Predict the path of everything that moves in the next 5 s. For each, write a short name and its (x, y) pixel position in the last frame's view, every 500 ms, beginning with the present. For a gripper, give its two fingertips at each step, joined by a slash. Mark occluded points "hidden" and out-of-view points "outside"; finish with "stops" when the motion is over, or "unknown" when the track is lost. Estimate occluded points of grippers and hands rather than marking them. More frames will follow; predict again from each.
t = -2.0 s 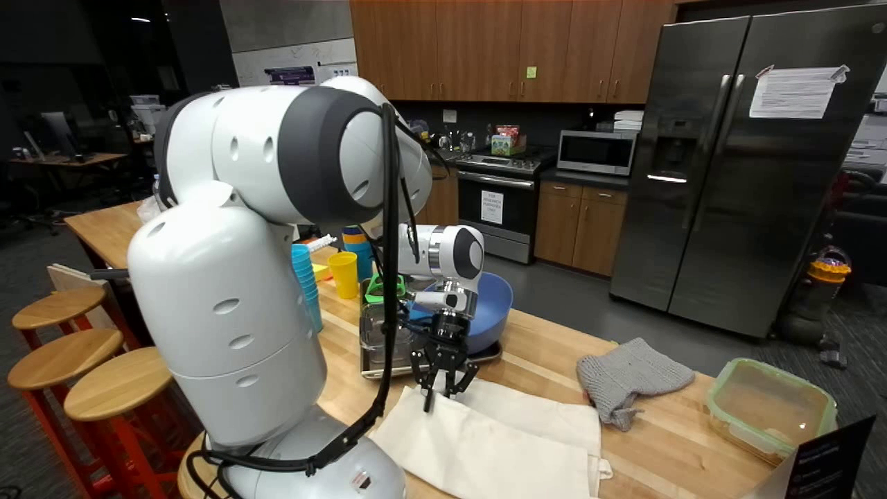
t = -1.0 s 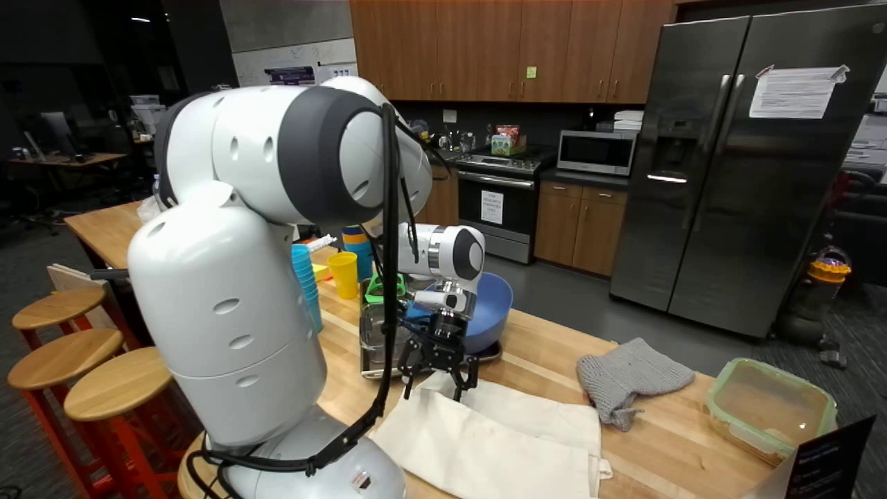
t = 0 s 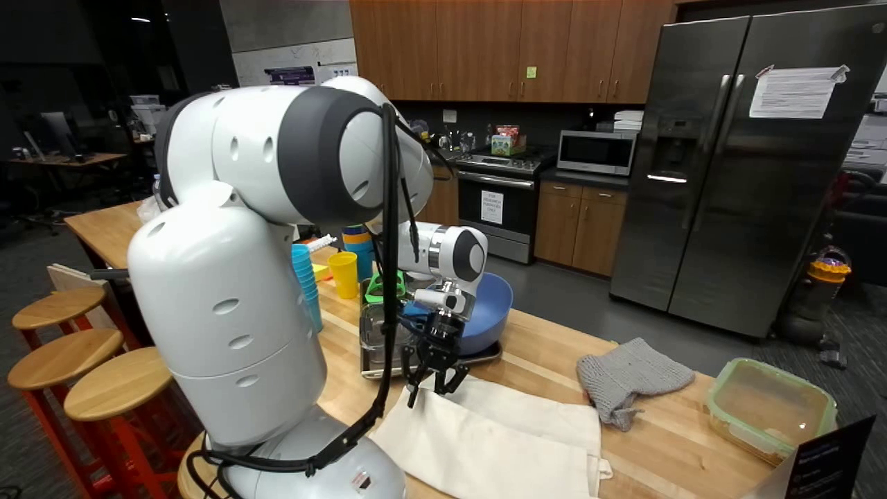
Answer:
cream cloth apron: (493, 441) (491, 441) (531, 444) (555, 447) (548, 443) (544, 438) (551, 434) (546, 434) (540, 434) stops
gray knitted pot holder: (629, 378) (629, 378) (638, 380) (646, 382) stops
gripper: (410, 408)/(429, 414) (419, 412)/(420, 413) (465, 413)/(466, 413) (500, 418)/(502, 418) (479, 417)/(481, 417) (471, 408)/(472, 408) (489, 400)/(490, 399) (488, 403)/(489, 402) (473, 408)/(474, 408) stops

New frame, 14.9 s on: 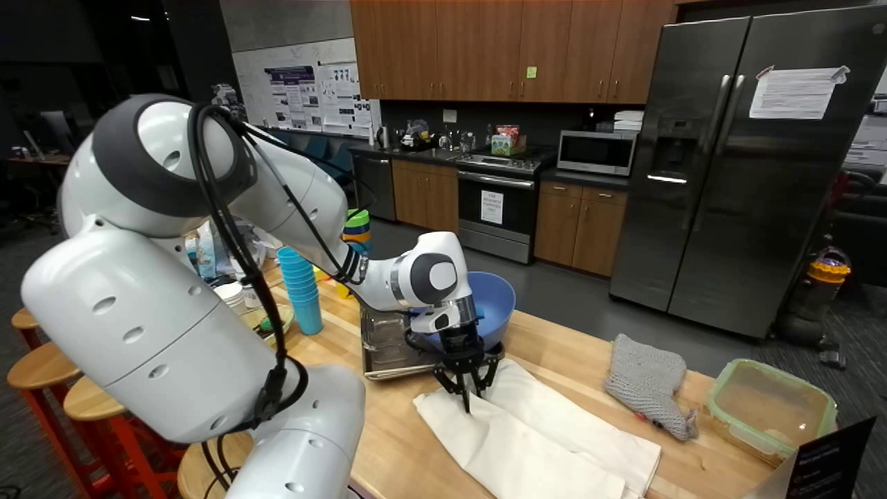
cream cloth apron: (538, 435) (538, 435) (543, 435) (555, 437) (559, 438) (552, 437) (531, 438) (500, 441) (485, 442) (485, 442) (511, 440)
gripper: (469, 410)/(481, 408) (469, 410)/(481, 408) (477, 406)/(478, 406) (491, 401)/(492, 401) (496, 401)/(497, 401) (487, 404)/(488, 403) (467, 412)/(468, 412) (432, 404)/(433, 405) (421, 390)/(422, 391) (424, 393)/(425, 394) (458, 397)/(459, 397)

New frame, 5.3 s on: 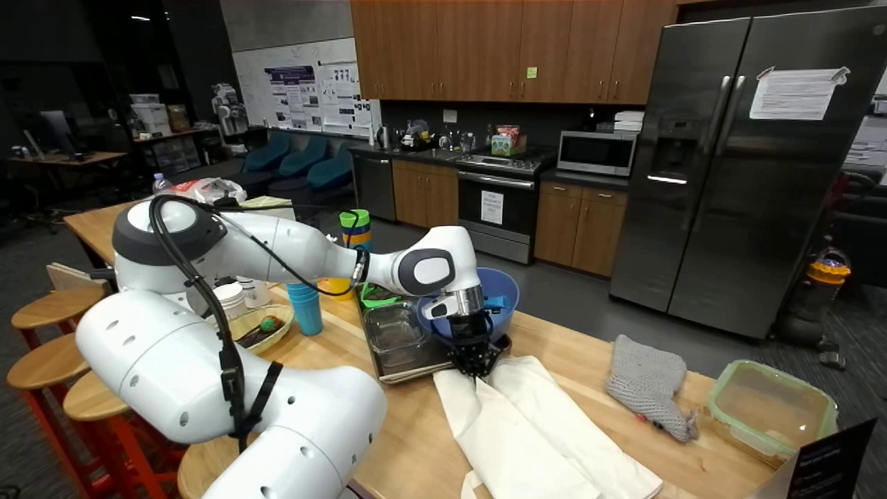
cream cloth apron: (538, 438) (560, 440) (573, 443) (577, 440) (577, 432) (575, 430) (572, 428) (573, 428) (573, 428) (566, 427) (561, 426)
gripper: (480, 392)/(481, 392) (508, 391)/(509, 391) (530, 400)/(531, 400) (544, 393)/(545, 393) (530, 374)/(530, 374) (508, 365)/(509, 365) (501, 368)/(502, 368) (502, 370)/(503, 370) (505, 367)/(505, 367) (499, 365)/(499, 365) (495, 362)/(496, 362)

